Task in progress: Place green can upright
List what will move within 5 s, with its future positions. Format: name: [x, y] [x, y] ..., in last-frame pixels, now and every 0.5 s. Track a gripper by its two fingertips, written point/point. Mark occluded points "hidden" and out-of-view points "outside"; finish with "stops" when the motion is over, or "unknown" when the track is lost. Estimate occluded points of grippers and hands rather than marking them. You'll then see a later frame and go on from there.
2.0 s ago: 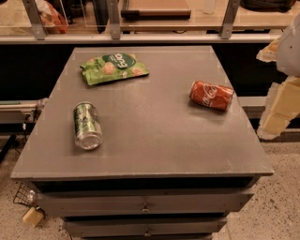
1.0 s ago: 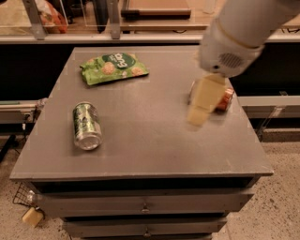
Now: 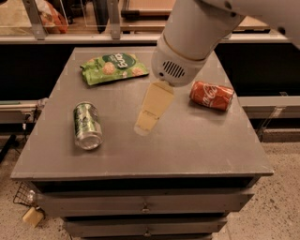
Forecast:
green soda can: [87, 126] [87, 126] [84, 122] [80, 117] [76, 114] [70, 113] [57, 116] [54, 116] [56, 115] [58, 115] [60, 115]
robot gripper: [140, 133]/[157, 65] [115, 139]/[144, 76] [91, 137]/[139, 87] [76, 132]/[139, 94] [73, 128]/[139, 95] [66, 129]/[135, 100] [50, 139]/[123, 112] [26, 137]/[104, 112] [8, 129]/[87, 108] [6, 120]/[77, 104] [23, 113]/[79, 103]

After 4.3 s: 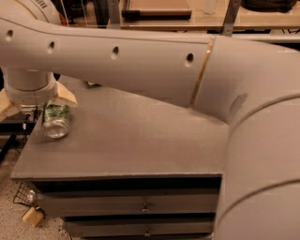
green soda can: [57, 115] [59, 115] [62, 114] [67, 113] [75, 107] [89, 101] [104, 94] [116, 77] [144, 64] [155, 66] [162, 66]
robot gripper: [0, 123]/[76, 104] [17, 115]/[79, 103] [35, 108]/[81, 102] [51, 102]/[85, 101] [59, 95]/[90, 93] [70, 86]/[100, 82] [83, 74]/[107, 71] [97, 51]/[113, 52] [131, 35]/[138, 37] [142, 37]/[148, 36] [150, 39]/[155, 35]

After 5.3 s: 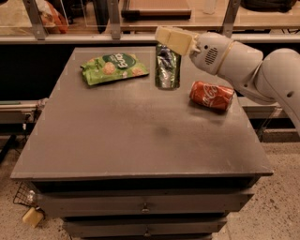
green soda can: [168, 63] [176, 65] [197, 70] [224, 79] [234, 91] [236, 103] [238, 115] [231, 118] [231, 119] [236, 119] [241, 122]
robot gripper: [157, 36]/[162, 31] [164, 38]/[172, 30] [185, 44]/[194, 32] [214, 53]/[222, 40] [225, 66]/[233, 52] [229, 80]/[236, 66] [232, 95]/[238, 80] [228, 99]/[234, 84] [229, 100]/[234, 85] [236, 109]/[243, 82] [249, 137]/[259, 83]

